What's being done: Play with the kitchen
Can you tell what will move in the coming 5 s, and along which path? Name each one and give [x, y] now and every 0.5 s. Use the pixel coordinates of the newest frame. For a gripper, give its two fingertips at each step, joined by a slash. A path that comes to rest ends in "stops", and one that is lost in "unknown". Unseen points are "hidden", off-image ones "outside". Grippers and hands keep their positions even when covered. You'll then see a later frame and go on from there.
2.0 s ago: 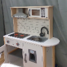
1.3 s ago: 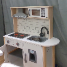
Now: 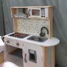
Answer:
gripper: [4, 38]/[7, 42] [4, 36]/[6, 40] [4, 34]/[6, 39] [7, 33]/[8, 39] [11, 32]/[11, 38] [14, 29]/[14, 36] [17, 26]/[17, 32] [19, 24]/[18, 30] [22, 22]/[21, 29] [25, 22]/[23, 28] [28, 22]/[25, 28]

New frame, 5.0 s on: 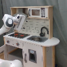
gripper: [28, 22]/[25, 28] [29, 24]/[26, 29] [31, 25]/[27, 30] [34, 30]/[29, 33] [34, 35]/[29, 37] [35, 37]/[29, 39] [37, 38]/[31, 39] [37, 39]/[31, 41] [36, 40]/[30, 42] [33, 41]/[33, 41] [33, 39]/[33, 39]

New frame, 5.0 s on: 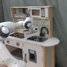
small steel pot: [37, 39] [36, 36] [33, 32] [29, 29] [24, 28] [21, 28] [19, 27] [17, 28] [17, 30] [17, 32] [17, 33]
gripper: [33, 39]/[33, 39] [32, 36]/[32, 36] [29, 32]/[29, 32] [25, 29]/[25, 29] [20, 29]/[20, 29] [17, 29]/[17, 29] [15, 28]/[15, 28] [13, 29]/[13, 29] [13, 31]/[13, 31] [13, 33]/[13, 33] [16, 32]/[12, 34]

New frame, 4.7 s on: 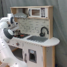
gripper: [14, 33]/[14, 33] [16, 31]/[12, 33] [16, 27]/[12, 30] [14, 26]/[11, 29] [13, 25]/[10, 29] [11, 24]/[8, 28] [9, 23]/[6, 28] [5, 24]/[4, 29] [2, 26]/[1, 31] outside outside

